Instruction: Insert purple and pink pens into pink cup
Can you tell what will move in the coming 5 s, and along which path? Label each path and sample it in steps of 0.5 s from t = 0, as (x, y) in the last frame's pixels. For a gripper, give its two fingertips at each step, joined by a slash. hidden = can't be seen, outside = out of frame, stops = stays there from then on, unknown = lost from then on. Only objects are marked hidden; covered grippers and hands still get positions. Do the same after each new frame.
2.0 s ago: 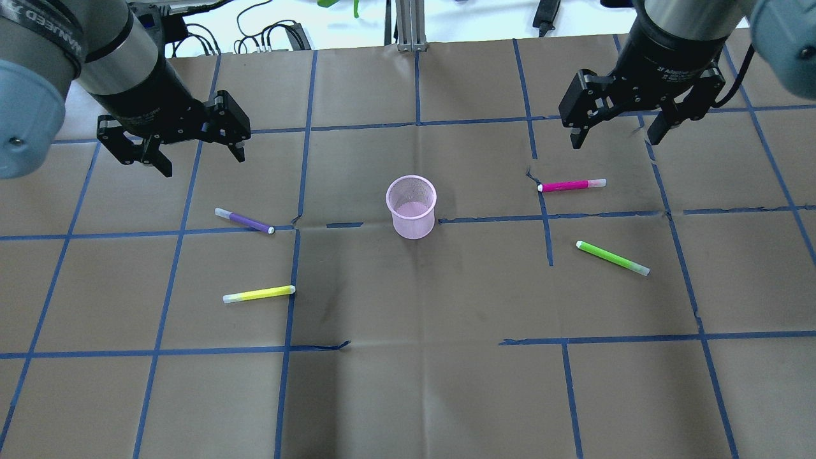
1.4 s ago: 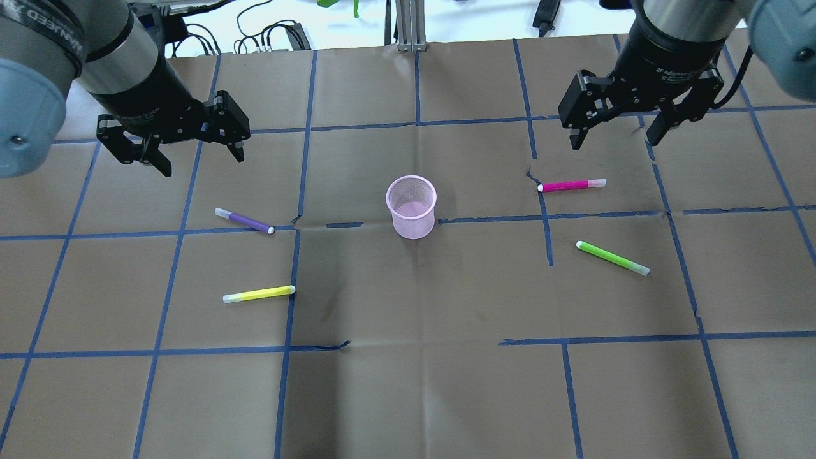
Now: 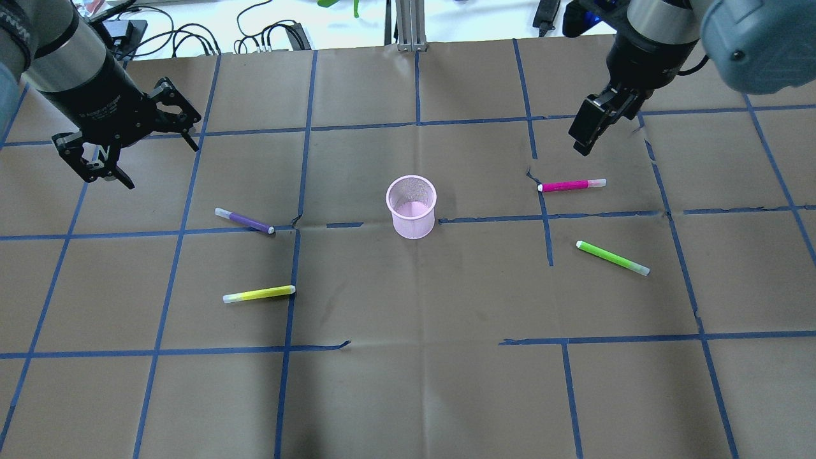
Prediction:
robot's left gripper: (135, 184)/(193, 150) (146, 177)/(174, 128) (184, 186)/(201, 141) (211, 207)/(232, 167) (233, 226)/(251, 189) (243, 242)/(261, 206) (246, 245)/(264, 209) (246, 245)/(264, 209) (250, 238)/(262, 212) (254, 231)/(261, 217) (258, 225)/(260, 220)
robot's right gripper: (582, 150)/(624, 118) (582, 182)/(599, 141) (594, 202)/(594, 161) (597, 205)/(585, 165) (584, 202)/(574, 163) (563, 198)/(557, 161) (559, 201)/(554, 166) (559, 198)/(556, 175) (559, 195)/(557, 177) (559, 190)/(557, 182) (560, 187)/(559, 180)

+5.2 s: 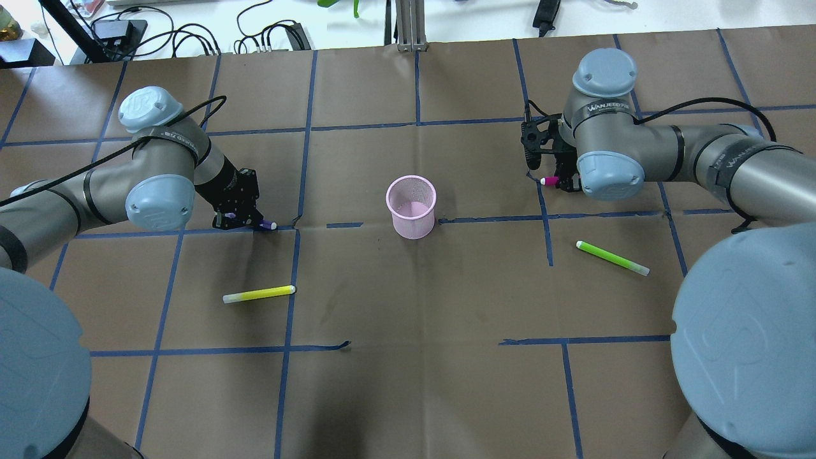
purple pen: (246, 221) (246, 221) (246, 221) (246, 221) (246, 221) (245, 219) (243, 215) (241, 212) (222, 195) (199, 175) (173, 157)
pink pen: (573, 180) (567, 151) (541, 122) (459, 88) (406, 113) (387, 142) (389, 161) (390, 180) (394, 187) (403, 203) (408, 206)
robot's left gripper: (257, 224)/(260, 219) (256, 220)/(257, 220) (257, 222)/(258, 220) (254, 227)/(260, 214) (254, 227)/(260, 213) (254, 226)/(259, 215) (254, 225)/(257, 218) (247, 214)/(250, 207) (230, 200)/(234, 192) (206, 180)/(209, 171) (173, 159)/(178, 149)
robot's right gripper: (562, 183)/(560, 175) (553, 148)/(552, 140) (511, 111)/(511, 102) (446, 84)/(447, 74) (378, 106)/(380, 95) (375, 150)/(377, 141) (376, 171)/(378, 161) (377, 178)/(379, 169) (382, 185)/(384, 176) (384, 190)/(388, 174) (391, 191)/(402, 156)

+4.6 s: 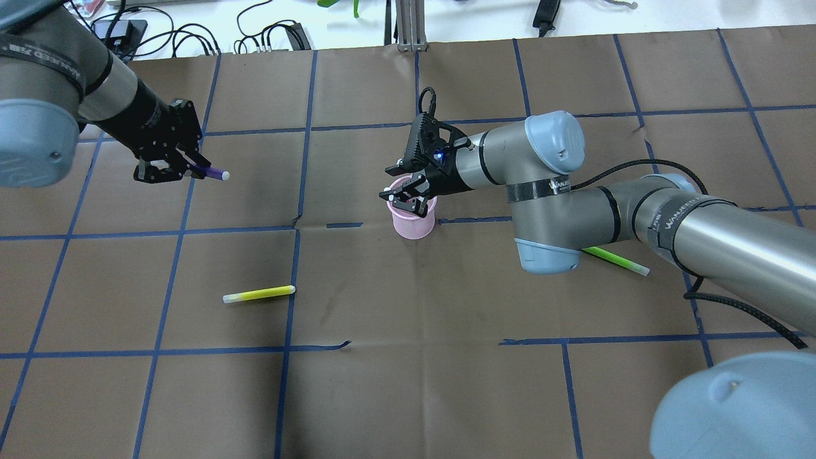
purple pen: (192, 170) (166, 153) (174, 149) (191, 144) (238, 133) (307, 122) (380, 115) (419, 120) (432, 134) (446, 147) (442, 163)
robot's left gripper: (196, 172)/(200, 163) (171, 159)/(176, 150) (184, 159)/(189, 150) (197, 156)/(202, 147) (247, 139)/(251, 129) (324, 128)/(326, 118) (399, 118)/(399, 109) (428, 112)/(427, 103) (430, 126)/(427, 117) (452, 150)/(449, 141) (457, 161)/(454, 153)
robot's right gripper: (384, 193)/(390, 170) (398, 187)/(412, 148) (458, 173)/(478, 134) (532, 152)/(573, 123) (580, 136)/(645, 126) (592, 135)/(667, 138) (585, 152)/(658, 154) (581, 156)/(652, 158) stops

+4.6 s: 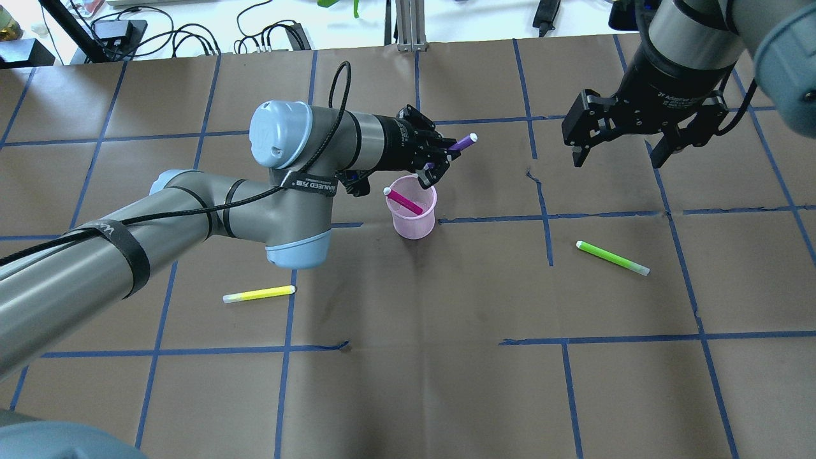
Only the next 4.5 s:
purple pen: (449, 150) (439, 167) (430, 183) (422, 197) stops
robot's left gripper: (457, 153)/(453, 145) (456, 167)/(452, 159) (452, 184)/(448, 176) (453, 191)/(440, 163) (435, 181)/(417, 135) (381, 181)/(377, 126) (286, 184)/(304, 128) (231, 166)/(275, 124) (222, 150)/(280, 127) (209, 151)/(272, 140)

